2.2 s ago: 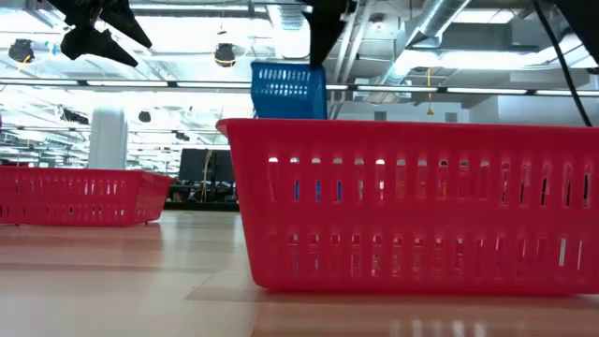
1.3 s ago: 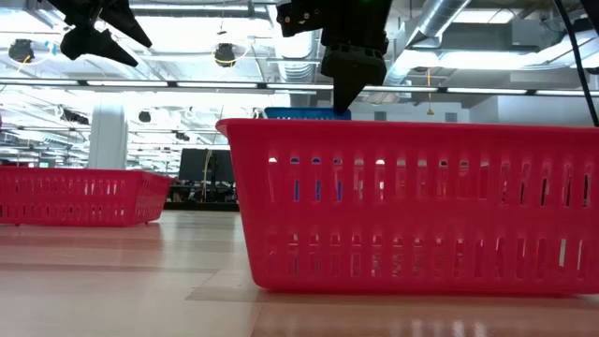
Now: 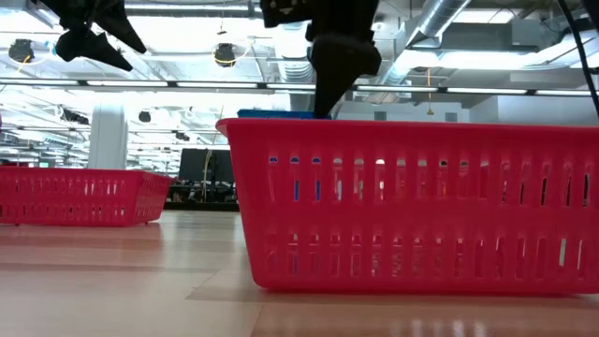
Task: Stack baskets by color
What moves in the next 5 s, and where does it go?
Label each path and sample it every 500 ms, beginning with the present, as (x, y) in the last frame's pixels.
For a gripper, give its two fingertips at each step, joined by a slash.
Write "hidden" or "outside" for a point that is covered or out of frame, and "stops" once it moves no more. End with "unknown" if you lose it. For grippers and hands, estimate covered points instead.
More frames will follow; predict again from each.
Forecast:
blue plastic basket: (284, 142) (277, 192) stops
robot's left gripper: (132, 70)/(145, 55) (132, 70)/(145, 54) (131, 72)/(143, 56) (134, 69)/(145, 49) (136, 67)/(147, 47) (134, 68)/(148, 50) (140, 63)/(153, 43) (142, 80)/(155, 62) (152, 79)/(163, 59) stops
robot's right gripper: (320, 118)/(320, 118) (315, 130)/(315, 129) (309, 139)/(309, 135) (290, 35)/(294, 45) (269, 111)/(276, 118) (279, 148)/(286, 152) (322, 87)/(326, 92) (393, 115)/(394, 122) (390, 85)/(387, 104) (395, 133)/(387, 147) (400, 176)/(389, 188)

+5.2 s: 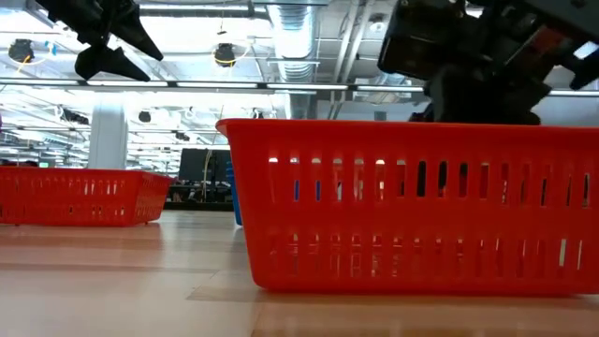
red plastic basket: (425, 206) (382, 140) (340, 57) (331, 95) (322, 125) (314, 156) (309, 174) (310, 177) (313, 183) (316, 198) (316, 198)
red plastic basket: hidden hidden (303, 202) (303, 202) (304, 202) (305, 202) (305, 202) (307, 202) (310, 202) (316, 202) (316, 202)
robot's right gripper: (403, 195)/(393, 203) (403, 171)/(403, 171) (365, 32)/(366, 32) (340, 96)/(340, 96) (320, 149)/(321, 149) (326, 163)/(326, 164) (328, 165)/(329, 166) (330, 166)/(331, 167) (332, 171)/(335, 173) (328, 167)/(341, 174) (299, 83)/(311, 96)

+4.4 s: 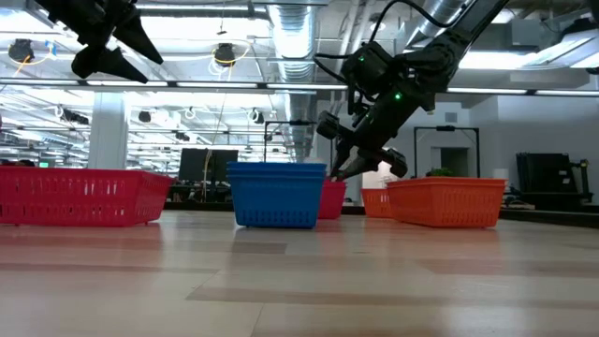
red plastic basket: (79, 197) (79, 197) (79, 197) (79, 197) (85, 196) (89, 196) (97, 188) (123, 172) (214, 132) (290, 110) (338, 120)
robot's right gripper: (329, 171)/(340, 176) (314, 102)/(326, 114) (209, 59)/(226, 71) (137, 114)/(162, 124) (133, 172)/(157, 175) (147, 180)/(165, 182) (161, 191)/(167, 191) (170, 175)/(171, 176) (245, 128)/(246, 128) (322, 105)/(323, 106) (364, 113)/(364, 113)

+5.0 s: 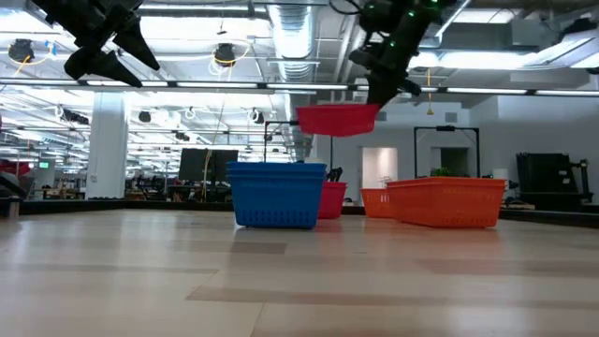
red plastic basket: (338, 120) (316, 147) (307, 157) (311, 173) (316, 188) (317, 195) stops
orange plastic basket: (399, 203) (399, 203) (399, 203) (399, 203) (399, 203) (399, 203) (399, 203) (399, 203) (397, 197) (402, 163) (421, 119)
robot's right gripper: (364, 113)/(364, 113) (336, 150)/(338, 151) (331, 157)/(332, 158) (336, 164)/(339, 166) (336, 165)/(344, 170) (365, 140)/(377, 144) (418, 179)/(434, 179) (420, 186)/(434, 185) (431, 212)/(439, 209) (429, 173)/(429, 173) (449, 116)/(450, 116)

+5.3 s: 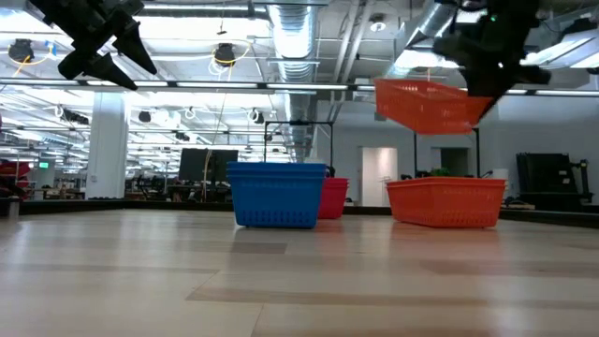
orange plastic basket: (431, 107) (441, 141) (440, 155) (444, 186) (446, 195) stops
robot's left gripper: (137, 89)/(155, 75) (138, 89)/(155, 75) (137, 89)/(155, 75) (137, 89)/(154, 76) (134, 93)/(150, 80) (155, 64)/(163, 46) (139, 40)/(136, 12) (168, 94)/(160, 67) (165, 89)/(154, 62) (162, 92)/(146, 66) (162, 93)/(147, 67)
robot's right gripper: (466, 120)/(467, 120) (480, 156)/(482, 156) (481, 165)/(486, 165) (482, 171)/(493, 172) (435, 109)/(449, 116) outside/(420, 6) (471, 20)/(466, 38) (473, 56)/(467, 73) (468, 80)/(466, 94) (461, 103)/(460, 110) (454, 112)/(456, 120)

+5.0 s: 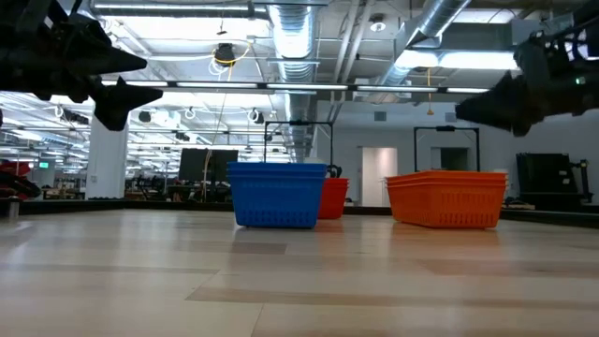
robot's left gripper: (162, 93)/(147, 67) (158, 88)/(139, 58) (150, 76)/(120, 43) (131, 57)/(85, 22) (156, 81)/(132, 55) (161, 91)/(145, 67) stops
robot's right gripper: (454, 112)/(456, 120) (464, 75)/(463, 87) (460, 98)/(463, 106) (467, 82)/(462, 91) (464, 90)/(460, 97) stops

